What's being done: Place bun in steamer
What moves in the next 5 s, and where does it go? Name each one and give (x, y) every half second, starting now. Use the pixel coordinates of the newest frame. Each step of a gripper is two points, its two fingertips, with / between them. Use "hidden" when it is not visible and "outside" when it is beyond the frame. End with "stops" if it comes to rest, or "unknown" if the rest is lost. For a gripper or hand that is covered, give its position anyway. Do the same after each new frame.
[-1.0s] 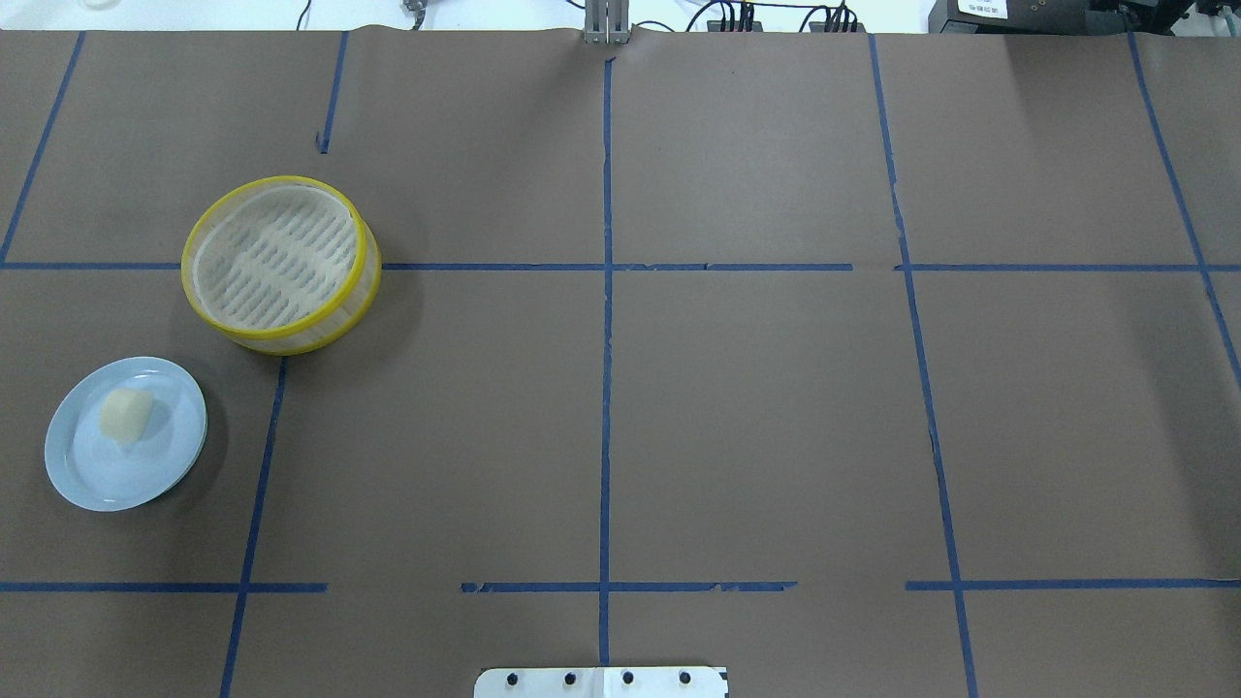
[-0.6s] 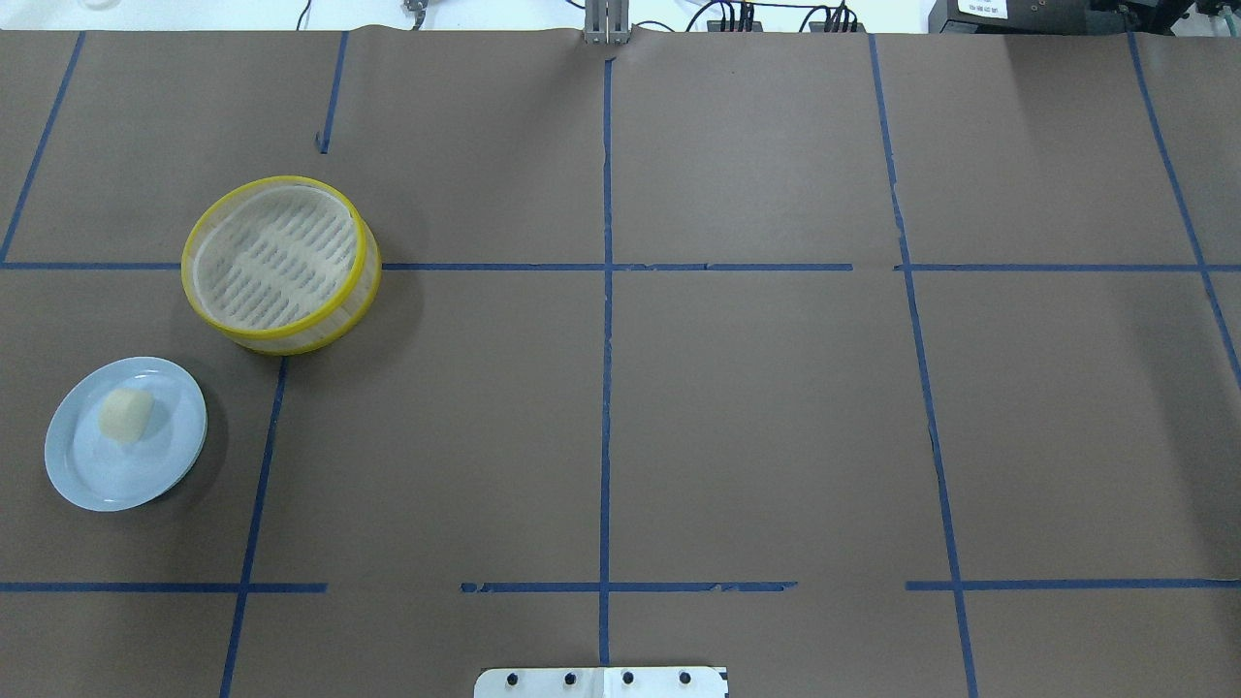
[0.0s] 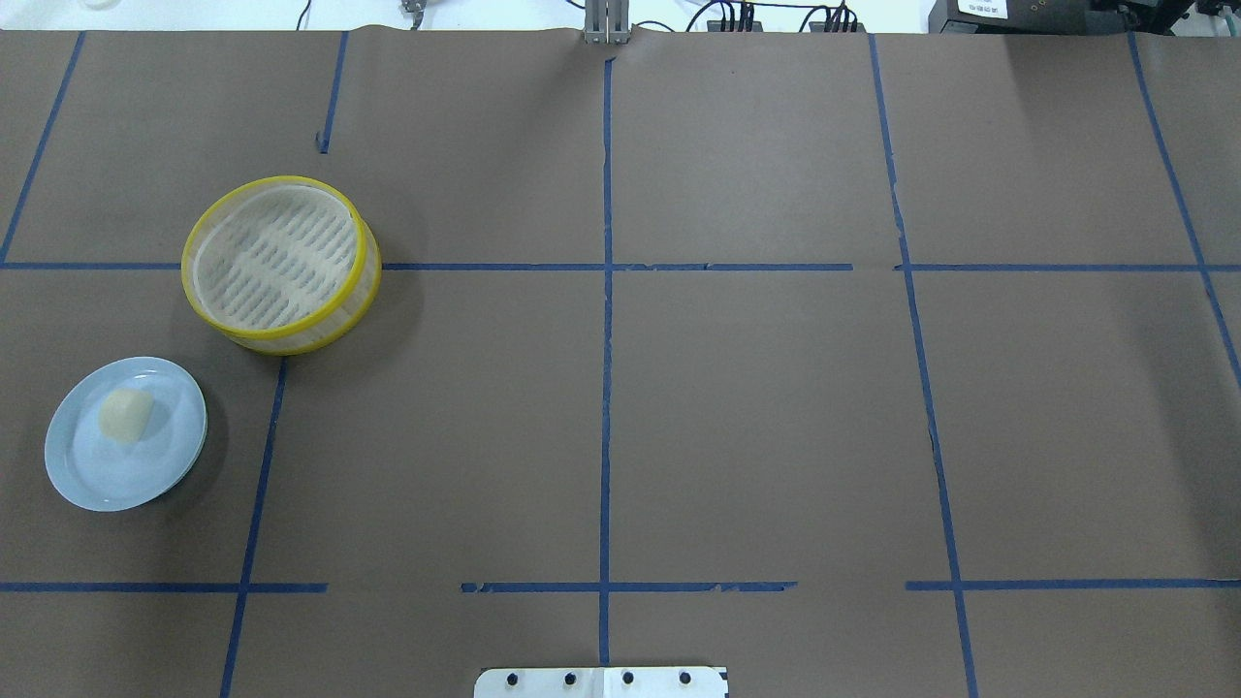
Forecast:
white bun: (126, 413) (126, 413) (126, 413) (126, 413) (126, 413) (126, 413) (126, 413) (126, 414) (125, 411) (129, 397) (192, 330)
robot's left gripper: outside outside outside/(53, 310) (68, 354)/(136, 363) (89, 394)/(157, 400) (96, 395)/(161, 400) (102, 404)/(160, 408) (114, 414)/(158, 416) (124, 417)/(145, 418) (128, 406)/(148, 407) (194, 328)/(214, 328)

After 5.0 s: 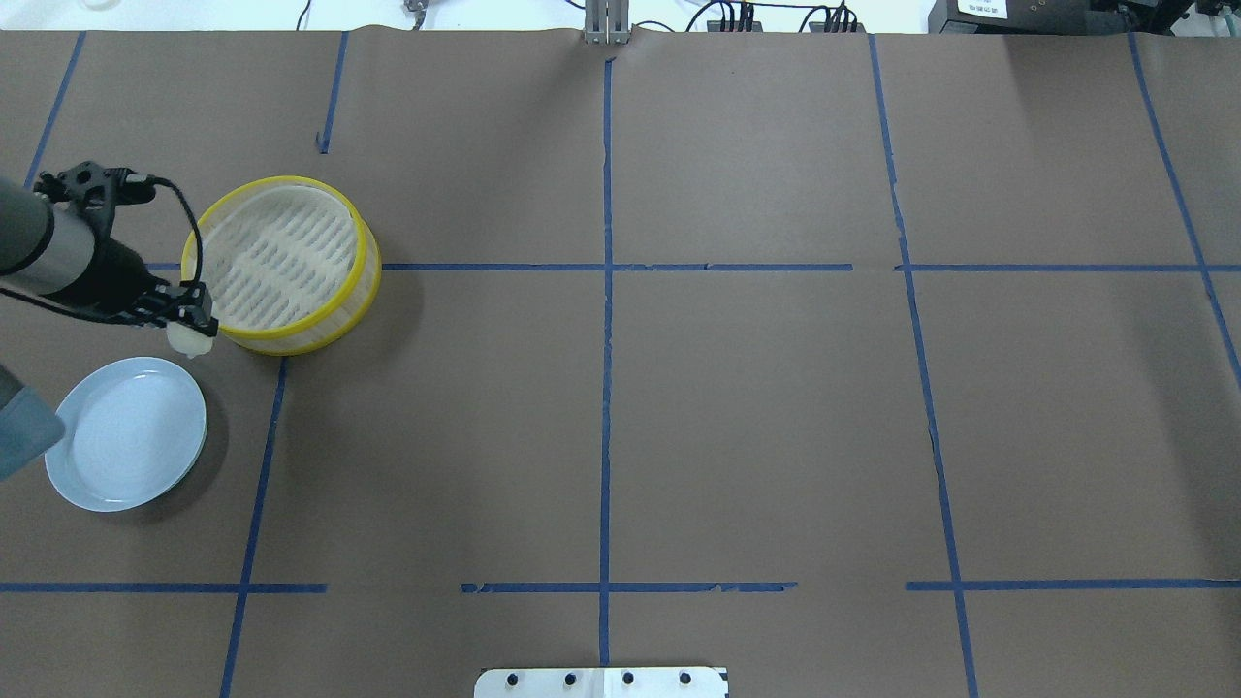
white bun: (190, 332) (256, 274) (273, 262) stops
robot's left gripper: (191, 331)/(211, 331) (264, 272)/(285, 270) (272, 266)/(292, 265) (273, 268)/(296, 267) (262, 268)/(306, 265) (222, 227)/(291, 221) (102, 184)/(178, 185) outside outside outside outside

